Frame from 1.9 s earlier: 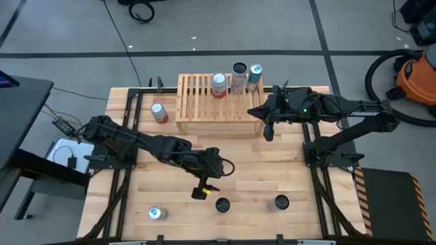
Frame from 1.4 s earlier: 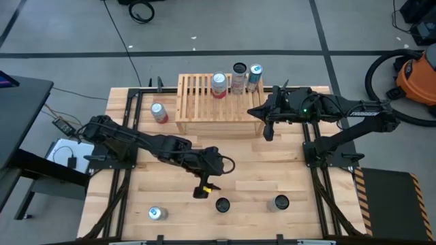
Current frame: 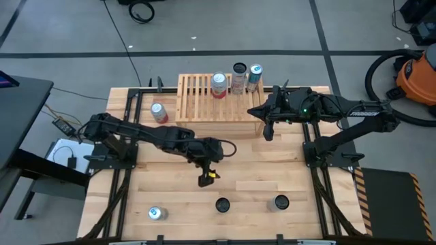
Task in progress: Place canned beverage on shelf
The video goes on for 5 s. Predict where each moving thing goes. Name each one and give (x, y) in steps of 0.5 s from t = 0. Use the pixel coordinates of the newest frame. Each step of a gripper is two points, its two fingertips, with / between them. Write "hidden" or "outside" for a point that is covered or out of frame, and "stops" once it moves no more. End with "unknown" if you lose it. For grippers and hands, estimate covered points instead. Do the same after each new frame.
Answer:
robot's left gripper: (219, 163)/(220, 177) (226, 162)/(225, 177) (237, 160)/(236, 176) (234, 168)/(232, 183) (227, 183)/(225, 200) (224, 194)/(223, 211) (224, 195)/(222, 212) (226, 196)/(224, 212) (225, 192)/(224, 208) (224, 195)/(223, 212) (223, 195)/(223, 212)

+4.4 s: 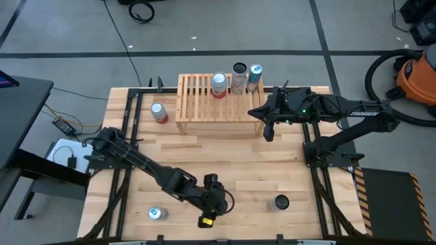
clear bottle with black cap: (222, 205) (222, 205) (221, 204) (221, 204) (221, 204) (221, 203) (217, 191) (211, 163) (204, 136) (197, 113) (189, 91)
robot's left gripper: (224, 197)/(223, 213) (223, 195)/(223, 211) (223, 196)/(223, 212) (222, 194)/(221, 210) (223, 194)/(222, 209) (223, 195)/(222, 208) (221, 185)/(220, 197) (214, 157)/(213, 169) (205, 119)/(206, 130) (192, 92)/(194, 103) (189, 80)/(189, 92)

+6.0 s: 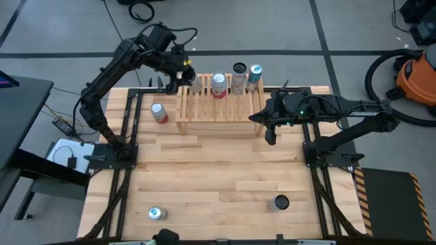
clear bottle with black cap: (193, 81) (193, 86) (192, 92) (192, 93) (191, 93) (191, 93) (191, 92) (191, 92) hidden hidden (191, 92)
robot's left gripper: (193, 72)/(192, 84) (192, 78)/(191, 89) (192, 82)/(191, 92) (192, 81)/(192, 91) (192, 81)/(192, 93) (192, 78)/(192, 90) (193, 77)/(193, 89) (192, 69)/(193, 82) (199, 89)/(198, 104) (199, 112)/(196, 127) (197, 118)/(196, 129)

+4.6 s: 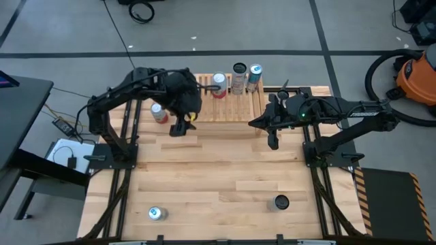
clear bottle with black cap: hidden (191, 92) (191, 92) (191, 92) (191, 92) (191, 91) (191, 88) (191, 84) stops
robot's left gripper: (198, 114)/(195, 128) (197, 122)/(197, 131) (194, 133)/(193, 141) (199, 123)/(200, 131) (200, 116)/(201, 123) (197, 106)/(199, 113) (195, 100)/(198, 108) (194, 96)/(197, 103) (194, 96)/(197, 103) (197, 106)/(199, 114) (190, 111)/(192, 120)

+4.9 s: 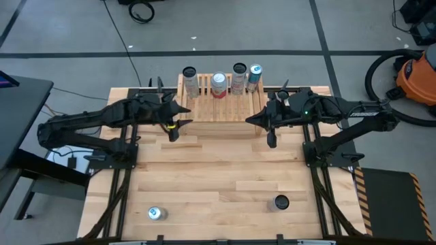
robot's left gripper: (191, 111)/(193, 119) (190, 117)/(192, 126) (190, 124)/(192, 133) (189, 130)/(191, 139) stops
robot's right gripper: (246, 120)/(246, 120) (246, 118)/(246, 117) (233, 121)/(233, 121) (231, 120)/(232, 117) (232, 129)/(233, 121) (234, 133)/(235, 120) (231, 133)/(232, 121) (231, 139)/(231, 122) (231, 145)/(231, 124) (238, 125)/(243, 106) (253, 104)/(262, 89)

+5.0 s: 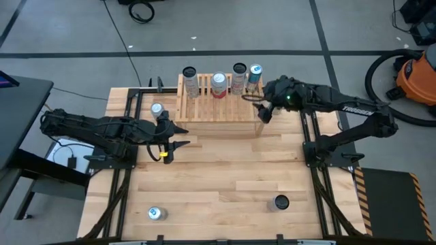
clear bottle with black cap: (279, 103) (279, 103) (279, 103) (279, 103) (279, 103) (279, 103) (279, 103) (279, 103) (280, 102) (283, 98) (288, 91)
robot's right gripper: (253, 104)/(262, 89) (269, 89)/(283, 78) (277, 85)/(293, 80) (274, 94)/(290, 90) (275, 96)/(290, 92) (274, 99)/(288, 96) (274, 101)/(287, 98) (273, 101)/(284, 98) (274, 100)/(284, 97) (279, 96)/(289, 93) (284, 90)/(295, 86)

